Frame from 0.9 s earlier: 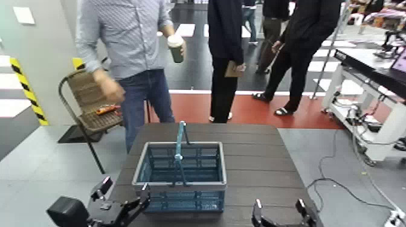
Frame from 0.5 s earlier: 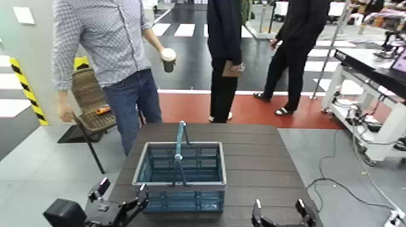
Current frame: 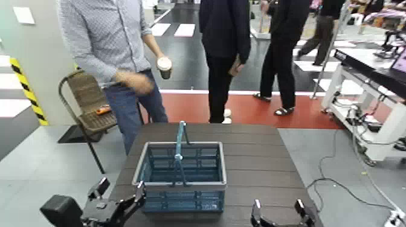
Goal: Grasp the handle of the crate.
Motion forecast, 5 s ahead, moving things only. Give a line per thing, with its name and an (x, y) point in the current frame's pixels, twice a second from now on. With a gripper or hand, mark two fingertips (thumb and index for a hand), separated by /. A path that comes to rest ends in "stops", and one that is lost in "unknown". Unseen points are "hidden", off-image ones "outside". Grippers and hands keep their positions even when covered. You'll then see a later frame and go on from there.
green cup with white lid: (165, 68) (178, 56) (206, 56) (226, 58) (232, 65) (228, 53) (213, 48) (204, 48) (215, 63) (218, 75) (218, 81)
hand on the left: (148, 81)/(152, 89) (181, 49)/(183, 55) (206, 53)/(208, 59) (223, 56)/(227, 61) (230, 60)/(237, 60) (223, 49)/(232, 47) (207, 42)/(218, 41) (197, 43)/(207, 42) (209, 59)/(216, 60) (212, 72)/(217, 73) (210, 77)/(215, 79)
hand on the right: (159, 65)/(169, 70) (174, 51)/(180, 58) (204, 52)/(210, 59) (235, 56)/(240, 63) (268, 68)/(272, 73) (273, 68)/(274, 75) (233, 47)/(231, 54) (221, 36)/(219, 42) (212, 30)/(209, 37) (213, 26)/(209, 34) (217, 22)/(213, 30)
robot's left gripper: (108, 183)/(143, 186) (126, 175)/(152, 174) (136, 165)/(155, 162) (142, 158)/(158, 151) (150, 152)/(163, 141) (159, 149)/(170, 134) (168, 150)/(178, 133) (174, 149)/(183, 133) (182, 148)/(188, 136) (186, 144)/(187, 142) (188, 146)/(188, 145)
robot's right gripper: (257, 208)/(298, 206) (256, 209)/(297, 207) (255, 208)/(296, 206) (253, 207)/(294, 205) (252, 205)/(292, 203) (251, 204)/(290, 202) (249, 203)/(289, 201) stops

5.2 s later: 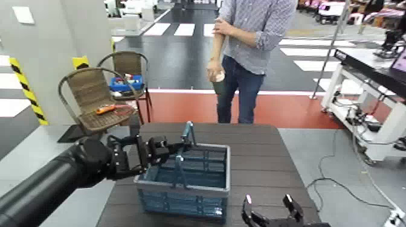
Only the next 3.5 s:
blue plastic crate with handle: (185, 179) (189, 183) (193, 188) (199, 194) (207, 203) (216, 211) (218, 214) (218, 214)
green cup with white lid: (218, 82) (211, 65) (204, 48) (200, 40) (201, 45) (200, 49) (189, 48) (174, 44)
hand on the left: (209, 78)/(215, 80) (201, 60)/(204, 65) (192, 41)/(192, 50) (183, 41)/(181, 50) (173, 68)/(169, 72) (170, 71)/(166, 75) (151, 79)/(147, 83) (130, 85)/(126, 90)
hand on the right: (218, 20)/(213, 29) (210, 25)/(206, 32) (203, 31)/(198, 36) (199, 35)/(194, 39) (200, 40)/(194, 43) (200, 44)/(193, 48) (191, 43)/(184, 47) (177, 39)/(171, 44)
robot's left gripper: (191, 144)/(191, 144) (196, 146)/(196, 145) (199, 154)/(199, 154) (202, 165)/(203, 165) (213, 176)/(213, 176) (220, 185)/(220, 184) stops
robot's right gripper: (248, 203)/(287, 201) (251, 204)/(290, 202) (253, 204)/(292, 202) stops

